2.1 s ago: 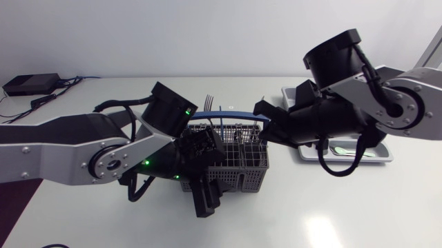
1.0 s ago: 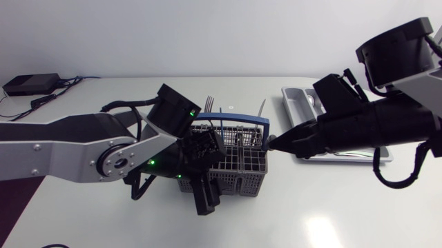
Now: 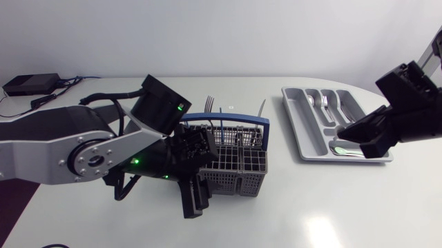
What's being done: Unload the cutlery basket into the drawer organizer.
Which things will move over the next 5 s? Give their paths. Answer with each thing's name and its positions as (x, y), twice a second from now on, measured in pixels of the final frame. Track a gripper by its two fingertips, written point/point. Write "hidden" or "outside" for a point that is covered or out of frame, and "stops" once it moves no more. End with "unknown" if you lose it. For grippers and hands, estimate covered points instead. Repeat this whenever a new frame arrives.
small metal teaspoon: (340, 132) (349, 147) (351, 152) (359, 154) (359, 154) (359, 154) (359, 154) (359, 154) (359, 154) hidden hidden
metal table knife: (257, 127) (257, 127) (257, 127) (257, 127) (257, 127) (257, 128) (258, 131) (263, 147) (263, 147) (253, 153) (242, 159)
metal fork: (211, 122) (211, 122) (211, 122) (211, 122) (211, 122) (211, 121) (213, 119) (227, 119) (227, 119) (235, 122) (243, 124)
large metal spoon: hidden (186, 121) (186, 121) (186, 121) (186, 121) (188, 119) (191, 114) (217, 106) (217, 106) (235, 110) (254, 113)
robot's left gripper: (213, 163)/(220, 200) (208, 160)/(216, 198) (201, 161)/(209, 201) (183, 164)/(191, 203) (162, 166)/(173, 200) (167, 162)/(178, 190) (170, 159)/(180, 181) (174, 143)/(182, 157) (174, 155)/(177, 162) (189, 145)/(192, 150) (195, 124)/(198, 128)
robot's right gripper: (337, 138)/(337, 138) (350, 143)/(350, 143) (349, 150)/(355, 149) (328, 122)/(351, 121) (279, 123)/(295, 125) (266, 127)/(271, 127) (260, 140)/(261, 140) (259, 152)/(260, 151) (289, 145)/(289, 145) (266, 158)/(267, 157) (248, 181)/(248, 180)

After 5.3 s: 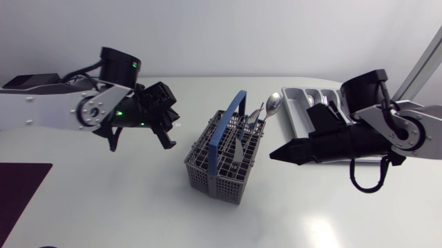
metal table knife: (236, 162) (236, 162) (236, 162) (236, 162) (236, 162) (236, 162) (238, 157) (238, 151) (238, 148) stops
robot's left gripper: (178, 121)/(181, 126) (206, 131)/(210, 153) (233, 144)/(233, 168) (241, 151)/(239, 174) (243, 159)/(242, 171) (241, 166)/(241, 169) (242, 156)/(242, 158) (243, 145)/(243, 148) (244, 139)/(245, 142) (250, 135)/(250, 138) (251, 137)/(252, 140)
robot's right gripper: (269, 158)/(270, 158) (276, 157)/(284, 153) (273, 179)/(289, 164) (273, 182)/(289, 165) (273, 182)/(289, 165) (271, 184)/(286, 166) (259, 193)/(273, 171) (248, 191)/(263, 166) (244, 191)/(260, 165) (241, 191)/(257, 165) (239, 191)/(255, 165)

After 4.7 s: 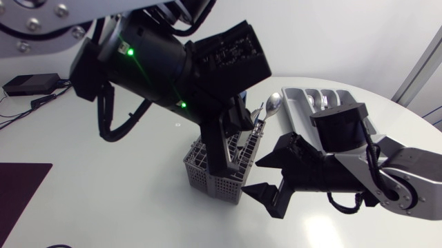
metal table knife: (240, 145) (240, 146) (240, 148) (237, 143) (243, 122) (251, 122) (263, 127) (268, 132) (269, 136) (289, 134) (341, 119)
robot's left gripper: (250, 135)/(251, 138) (251, 138)/(252, 141) (250, 142)/(251, 145) (247, 139)/(248, 142) (254, 116)/(255, 119) (261, 107)/(262, 110) (271, 110)/(273, 112) (277, 116)/(278, 118) (277, 117)/(279, 120) (247, 63)/(262, 75) (223, 59)/(251, 81)
robot's right gripper: (240, 191)/(256, 165) (242, 184)/(252, 168) (234, 178)/(236, 174) (224, 176)/(226, 174) (227, 178)/(229, 173) (257, 173)/(270, 150) (266, 174)/(279, 150) (260, 162)/(268, 147) (260, 158)/(263, 153) (278, 155)/(279, 154) (334, 132)/(335, 132)

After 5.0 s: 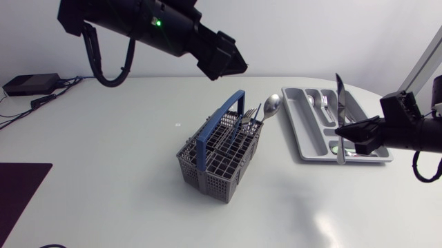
metal table knife: (341, 119) (364, 101) (371, 94) (368, 101) (362, 108) (358, 115) hidden hidden hidden hidden hidden
robot's left gripper: (223, 59)/(251, 81) (220, 68)/(247, 97) (214, 73)/(240, 105) (210, 78)/(235, 111) (211, 78)/(236, 113) (205, 84)/(230, 121) (205, 122)/(223, 166) (240, 122)/(248, 168) (248, 105)/(255, 140) (249, 107)/(253, 128) (252, 120)/(252, 124)
robot's right gripper: (334, 132)/(335, 132) (358, 111)/(359, 111) (366, 103)/(367, 103) (363, 110)/(364, 110) (358, 118)/(359, 118) (353, 117)/(366, 118) (329, 109)/(343, 107) (308, 127)/(322, 120) (278, 150)/(291, 136) (273, 150)/(286, 135) (266, 151)/(279, 136)

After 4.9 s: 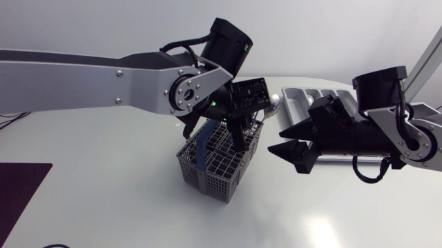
metal fork: (242, 127) (244, 126) (246, 125) (249, 123) (250, 123) (254, 116) (258, 102) (263, 88) (268, 94) (273, 100) (278, 105)
robot's left gripper: (251, 119)/(253, 124) (254, 121)/(254, 123) (255, 112)/(256, 115) (259, 113)/(259, 116) (261, 118)/(261, 122) (262, 117)/(261, 121) (262, 105)/(262, 109) (268, 65)/(270, 68) (266, 69)/(268, 71) (269, 87)/(272, 89) (273, 84)/(276, 86)
robot's right gripper: (267, 151)/(279, 136) (265, 152)/(277, 137) (262, 153)/(275, 138) (255, 159)/(266, 143) (250, 161)/(261, 146) (247, 162)/(258, 147) (246, 159)/(257, 143) (267, 147)/(282, 128) (273, 129)/(297, 107) (268, 124)/(287, 107) (270, 115)/(280, 106)

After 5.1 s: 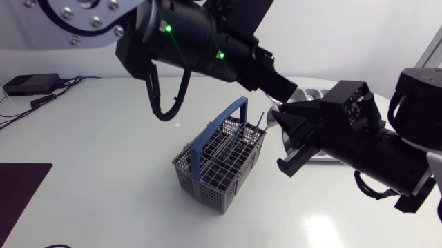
metal fork: (278, 105) (279, 106) (315, 102) (324, 101) (332, 100) (341, 99) (338, 104) (334, 107) (329, 110) stops
robot's left gripper: (273, 84)/(276, 86) (271, 85)/(275, 88) (231, 24)/(267, 43) (231, 58)/(260, 87) (232, 72)/(257, 109) (235, 76)/(258, 115) (237, 77)/(260, 118) (239, 79)/(259, 124) (241, 107)/(250, 151) (237, 121)/(244, 153) (239, 128)/(242, 140)
robot's right gripper: (271, 113)/(278, 108) (273, 114)/(274, 113) (310, 112)/(311, 111) (339, 101)/(340, 101) (339, 98)/(340, 98) (338, 99)/(338, 99) (335, 108)/(336, 108) (332, 112)/(342, 112) (323, 107)/(336, 104) (296, 125)/(310, 116) (280, 139)/(295, 126)

